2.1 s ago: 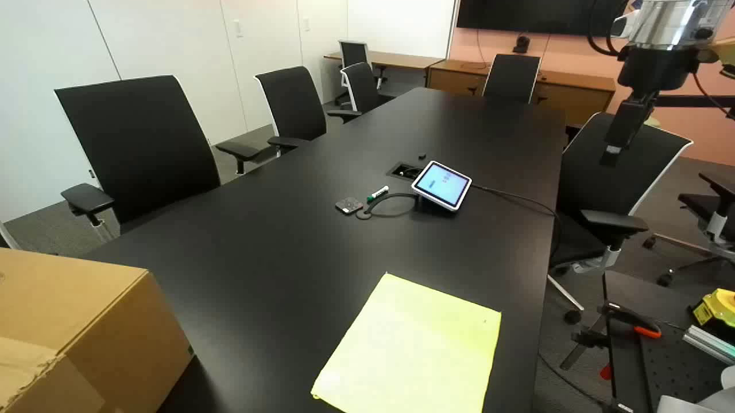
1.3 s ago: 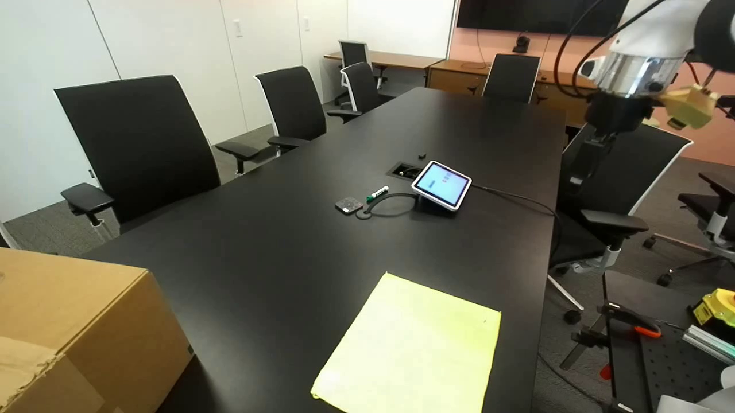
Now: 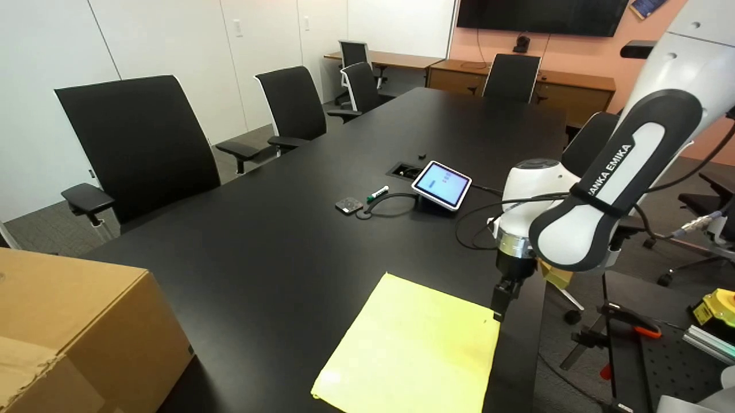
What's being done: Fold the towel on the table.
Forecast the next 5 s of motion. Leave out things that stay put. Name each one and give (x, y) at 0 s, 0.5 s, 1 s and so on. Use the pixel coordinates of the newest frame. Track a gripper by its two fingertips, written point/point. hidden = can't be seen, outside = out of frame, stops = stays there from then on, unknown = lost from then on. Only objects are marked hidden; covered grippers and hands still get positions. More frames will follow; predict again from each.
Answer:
yellow towel: (415, 359) (415, 359) (415, 359) (415, 359) (415, 359) (416, 358) (416, 357) (414, 356) (404, 357) (393, 357) (387, 358)
gripper: (512, 296)/(499, 318) (498, 305)/(484, 327) (493, 309)/(481, 330) (490, 307)/(480, 328) (490, 308)/(480, 329) (485, 312)/(480, 323) (485, 310)/(483, 314) (474, 306)/(472, 309) (440, 293)/(438, 295) (412, 275)/(410, 277) (391, 276)/(387, 278)

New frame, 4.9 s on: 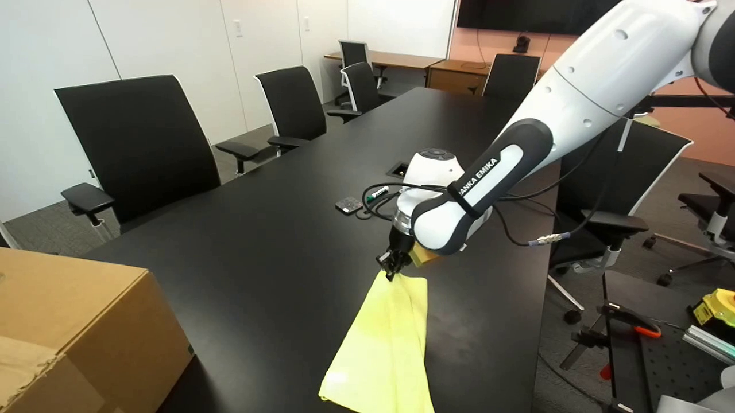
gripper: (394, 276)/(390, 278) (388, 262)/(371, 268) (414, 288)/(389, 304) (436, 342)/(411, 368) (449, 376)/(423, 407) (456, 384)/outside (453, 395)/outside (449, 382)/outside (442, 374)/outside (440, 383)/outside (438, 384)/outside

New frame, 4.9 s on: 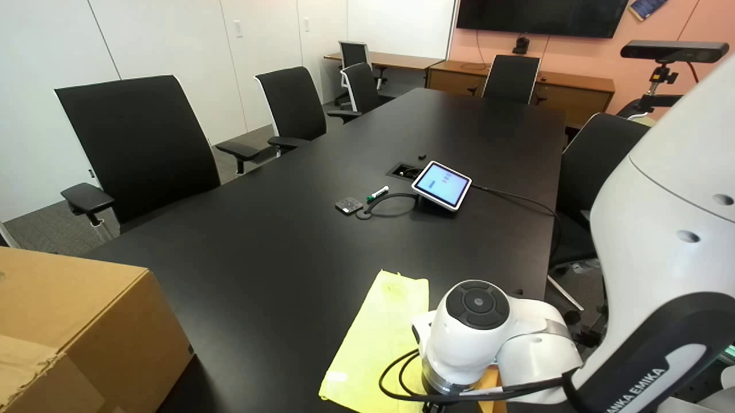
gripper: (438, 384)/outside (431, 396)/outside (432, 401)/(429, 410) (426, 383)/(423, 392) (396, 366)/(393, 375) (374, 365)/(370, 374) (378, 355)/(363, 383) (406, 365)/(371, 406) (433, 400)/outside outside (449, 397)/outside

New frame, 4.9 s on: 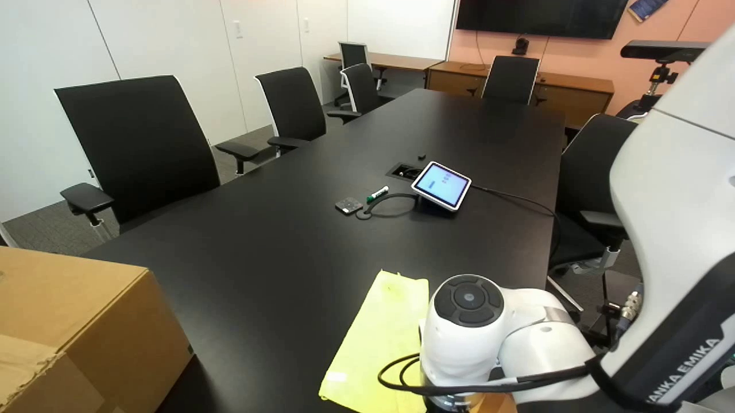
yellow towel: (387, 358) (387, 358) (387, 358) (387, 358) (387, 358) (387, 358) (387, 358) (386, 357) (382, 356) (378, 356) (372, 355)
gripper: (451, 405)/outside (449, 385)/outside (445, 383)/outside (437, 383)/outside (432, 380)/outside (425, 390)/(420, 412) (441, 398)/(439, 408) (426, 388)/(424, 395) (412, 379)/(409, 385) (378, 379)/(374, 386) (342, 383)/(338, 390)

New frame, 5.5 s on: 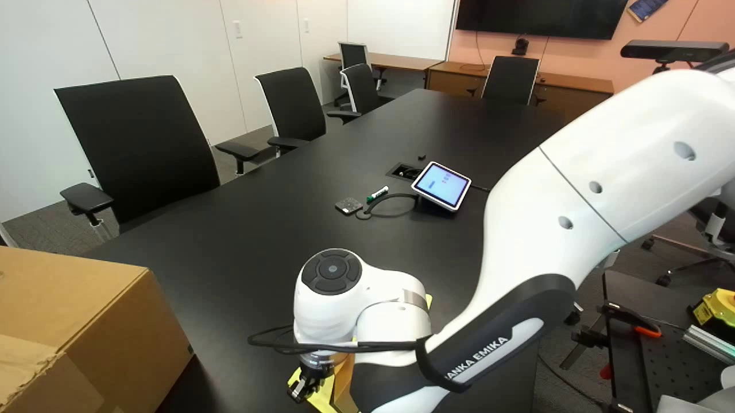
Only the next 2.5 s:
gripper: (320, 380)/(315, 386) (301, 371)/(294, 381) (328, 389)/outside (379, 391)/outside (440, 355)/(408, 396) (512, 313)/(484, 348)

